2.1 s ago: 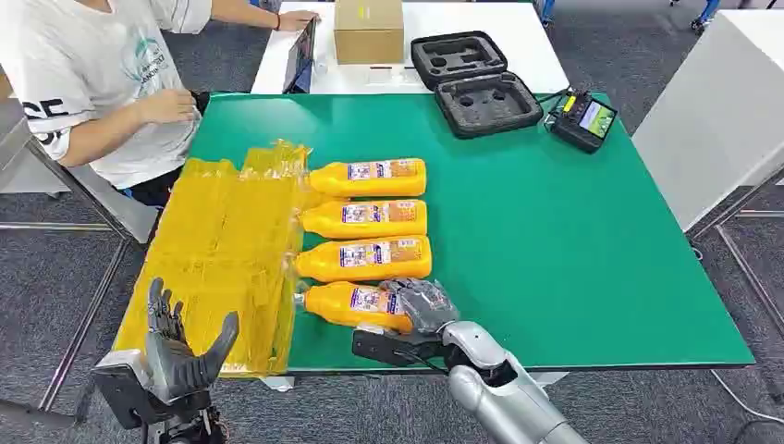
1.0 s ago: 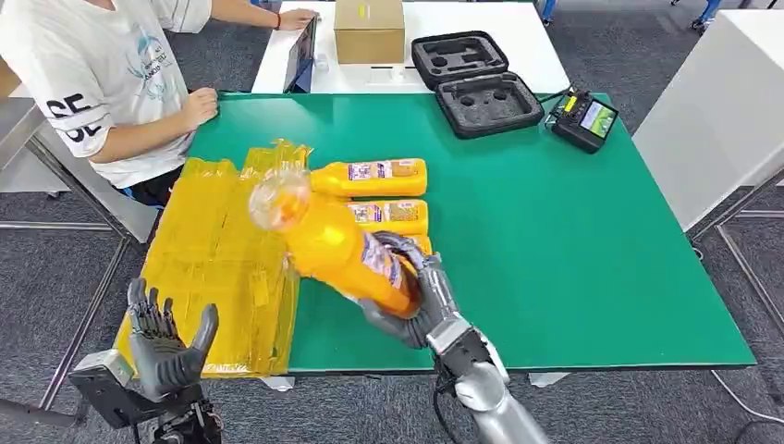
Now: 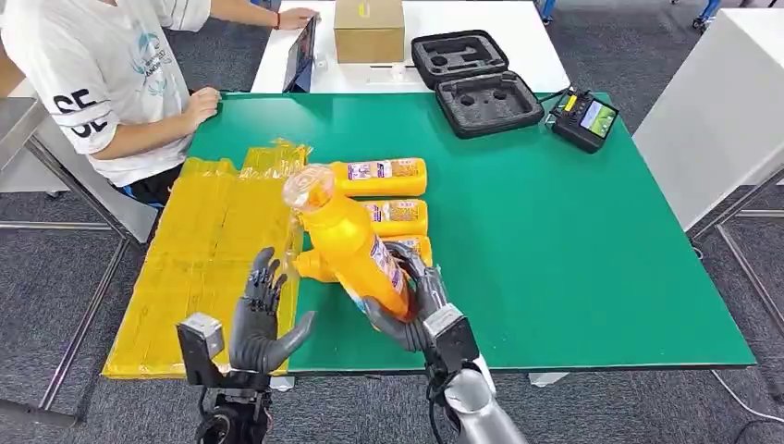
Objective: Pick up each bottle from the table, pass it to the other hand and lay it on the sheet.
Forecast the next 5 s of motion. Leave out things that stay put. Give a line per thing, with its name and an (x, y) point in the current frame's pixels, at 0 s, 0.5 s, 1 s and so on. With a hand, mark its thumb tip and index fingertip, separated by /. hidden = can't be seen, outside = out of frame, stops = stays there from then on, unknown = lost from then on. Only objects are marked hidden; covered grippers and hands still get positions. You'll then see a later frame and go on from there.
orange detergent bottle: (352, 248) (298, 271) (270, 290) (266, 294) (278, 305) (286, 300) (293, 296) (233, 267) (174, 239) (170, 242) (186, 275)
left robot hand: (310, 314)/(268, 249) (322, 315)/(277, 260) (308, 326)/(266, 271) (297, 325)/(261, 266) (282, 311)/(256, 238) (292, 301)/(265, 229) (304, 297)/(287, 250) (255, 262)/(220, 231) (207, 228)/(153, 212) (204, 256)/(210, 202) (225, 289)/(230, 243)
right robot hand: (365, 299)/(385, 243) (326, 315)/(333, 256) (309, 324)/(304, 267) (304, 329)/(299, 271) (310, 345)/(308, 286) (314, 339)/(315, 283) (317, 337)/(322, 281) (356, 333)/(344, 237) (394, 329)/(365, 194) (388, 326)/(419, 177) (349, 305)/(415, 170)
human hand on the left: (209, 91)/(220, 94) (196, 71)/(206, 78) (136, 4)/(152, 0) (144, 42)/(164, 35) (184, 164)/(191, 175) stops

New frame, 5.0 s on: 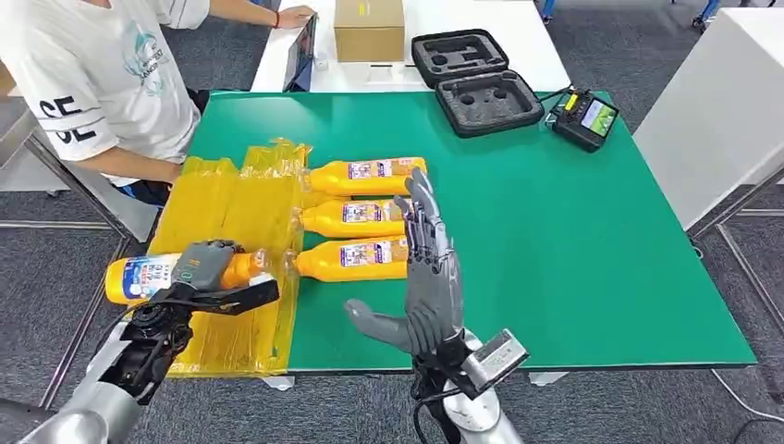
orange detergent bottle: (186, 275) (189, 275) (197, 273) (197, 276) (203, 217) (214, 166) (222, 151) stops
orange detergent bottle: (363, 259) (363, 259) (367, 260) (366, 259) (365, 259) (367, 256) (368, 257) (368, 275) (368, 274) (369, 273) (357, 281)
left robot hand: (225, 289)/(230, 243) (247, 288)/(248, 238) (265, 279)/(260, 229) (253, 239)/(221, 198) (192, 212)/(99, 168) (154, 208)/(24, 165) (142, 211)/(3, 182) (126, 214)/(0, 222) (123, 218)/(0, 228) (128, 217)/(0, 214) (163, 220)/(47, 192)
right robot hand: (349, 305)/(415, 170) (342, 306)/(405, 179) (339, 302)/(400, 180) (332, 301)/(393, 185) (359, 309)/(395, 220) (388, 310)/(408, 241) (393, 305)/(412, 238) (374, 301)/(379, 232) (376, 295)/(386, 235) (389, 296)/(395, 243) (390, 306)/(386, 258)
human hand on the left: (184, 166)/(190, 177) (186, 169)/(191, 179) (190, 170)/(195, 180) (172, 215)/(171, 238) (167, 193)/(165, 220) (217, 184)/(219, 205) (285, 225)/(288, 245) (291, 239)/(293, 258) (169, 143)/(175, 153) (139, 125)/(148, 132) (184, 82)/(198, 88)

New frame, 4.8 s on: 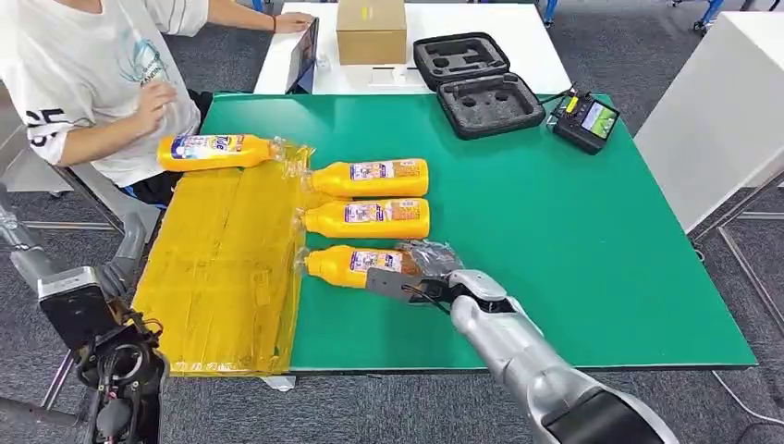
orange detergent bottle: (370, 267) (338, 302) (331, 234) (342, 216) (333, 216) (300, 239) (276, 258) (271, 266) (272, 263) (269, 259) (203, 247)
left robot hand: (135, 216)/(0, 196) (205, 226)/(116, 186) (209, 248)/(150, 219) (199, 256)/(142, 222) (260, 277)/(223, 223) (311, 293)/(288, 231) (316, 297)/(304, 233) (312, 294)/(296, 235) (312, 286)/(299, 242) (314, 279)/(293, 238) (242, 249)/(176, 222)
right robot hand: (398, 292)/(399, 245) (379, 327)/(365, 276) (357, 292)/(371, 229) (361, 279)/(380, 217) (351, 281)/(372, 222) (327, 302)/(342, 242) (310, 319)/(317, 257) (304, 325)/(309, 265) (302, 325)/(311, 264) (300, 328)/(307, 251) (322, 297)/(346, 206)
human hand on the left: (160, 83)/(174, 91) (220, 81)/(235, 85) (218, 79)/(234, 84) (217, 79)/(233, 84) (217, 80)/(232, 86) (217, 80)/(232, 88) (217, 81)/(231, 88) (217, 81)/(230, 88) (205, 73)/(219, 77) (148, 31)/(169, 22) outside

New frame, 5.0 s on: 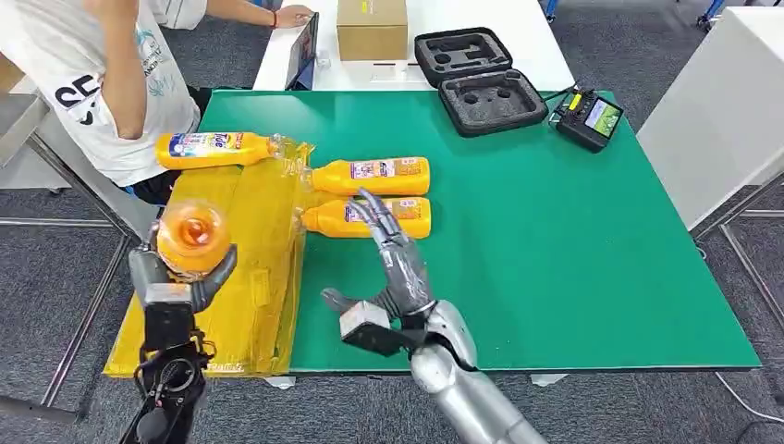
orange detergent bottle: (196, 245) (224, 256) (240, 260) (243, 257) (247, 262) (242, 264) (242, 263) (240, 233) (235, 189) (234, 174) (234, 174)
orange detergent bottle: (364, 217) (364, 217) (364, 217) (364, 217) (391, 223) (397, 310) (390, 326) stops
orange detergent bottle: (368, 178) (368, 178) (368, 178) (368, 178) (380, 185) (413, 250) (406, 272) (402, 277) (402, 277) (402, 277) (389, 264)
left robot hand: (234, 247)/(163, 221) (235, 268)/(216, 229) (238, 278)/(247, 232) (251, 271)/(255, 224) (266, 251)/(259, 212) (215, 214)/(167, 201) (170, 205)/(80, 182) (138, 216)/(34, 204) (111, 234)/(9, 247) (95, 244)/(0, 272) (87, 249)/(0, 282)
right robot hand: (325, 293)/(350, 201) (310, 304)/(339, 196) (295, 309)/(318, 200) (288, 311)/(299, 211) (292, 315)/(304, 217) (298, 312)/(311, 219) (311, 320)/(323, 230) (331, 332)/(340, 249) (354, 343)/(360, 272) (365, 353)/(365, 289) (377, 357)/(365, 301)
human hand on the left: outside outside (111, 40)/(133, 41) (138, 99)/(151, 106) (376, 198)/(384, 205) (377, 290)/(372, 309) (296, 232)/(309, 262) (254, 187)/(275, 219) (235, 161)/(255, 188) (303, 226)/(312, 250) (314, 234)/(319, 258)
human hand on the right: (301, 21)/(315, 12) (300, 21)/(313, 12) (300, 23)/(313, 14) (294, 15)/(305, 9) (344, 151)/(358, 157) (381, 229)/(395, 238) (332, 217)/(353, 231) (277, 174)/(298, 186) (226, 122)/(244, 126) (212, 97)/(225, 97) (211, 89)/(223, 88)

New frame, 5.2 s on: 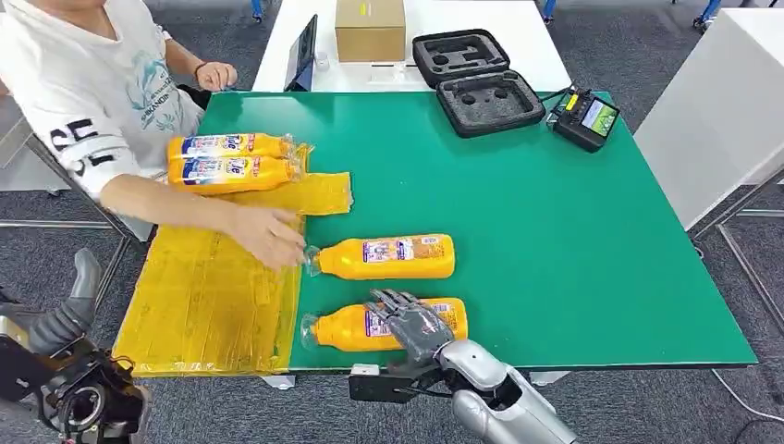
orange detergent bottle: (387, 326) (380, 329) (397, 267) (398, 236) (369, 253) (326, 260) (292, 269) (276, 277) (273, 280) (272, 268) (224, 248)
left robot hand: (85, 251)/(0, 285) (85, 254)/(0, 285) (104, 262)/(14, 268) (184, 274)/(117, 244) (281, 285)/(248, 227) (309, 293)/(279, 229) (323, 304)/(293, 237) (306, 293)/(287, 228) (299, 287)/(281, 230) (299, 270)/(276, 227) (258, 243)/(212, 213)
right robot hand: (382, 358)/(365, 304) (379, 356)/(361, 305) (392, 300)/(412, 248) (391, 270)/(427, 219) (365, 284)/(390, 232) (334, 299)/(346, 242) (319, 315)/(310, 247) (298, 320)/(293, 253) (291, 322)/(297, 258) (281, 326)/(302, 241) (284, 366)/(304, 231)
human hand on the left: (301, 220)/(306, 244) (165, 135)/(175, 145) (171, 136)/(191, 151) (176, 111)/(198, 126) (177, 81)/(192, 91) (214, 88)/(224, 97) stops
human hand on the right: (209, 87)/(222, 86) (197, 96)/(210, 96) (196, 113)/(211, 112) (197, 118)/(213, 115) (198, 111)/(213, 108) (208, 89)/(223, 89) stops

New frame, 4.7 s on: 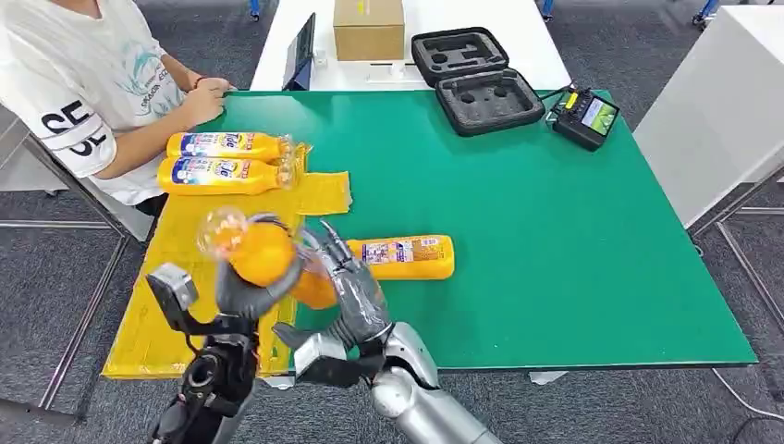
orange detergent bottle: (271, 260) (192, 239) (206, 224) (210, 245) (214, 266) (219, 265) (221, 267) (217, 239) (216, 211) stops
left robot hand: (300, 259)/(272, 217) (230, 232)/(172, 211) (241, 229)/(202, 185) (242, 256)/(227, 210) (243, 282)/(251, 235) (260, 286)/(260, 227) (240, 235)/(237, 208) (174, 201)/(96, 173) (106, 197)/(3, 191) (94, 200)/(0, 214) (105, 197)/(0, 212)
right robot hand: (276, 327)/(303, 231) (290, 391)/(305, 231) (312, 386)/(326, 220) (307, 385)/(312, 224) (303, 384)/(298, 229) (267, 383)/(293, 234) (260, 357)/(288, 241) (331, 310)/(341, 226) (393, 283)/(402, 213) (405, 281)/(415, 217) (412, 280)/(410, 223)
human hand on the left: (217, 86)/(225, 94) (217, 85)/(225, 93) (214, 85)/(223, 93) (180, 85)/(187, 96) (146, 86)/(151, 99) (132, 120)/(138, 131) (157, 198)/(148, 226) (161, 215)/(156, 247) (152, 174)/(155, 198) (154, 130)/(157, 147) (161, 92)/(167, 106)

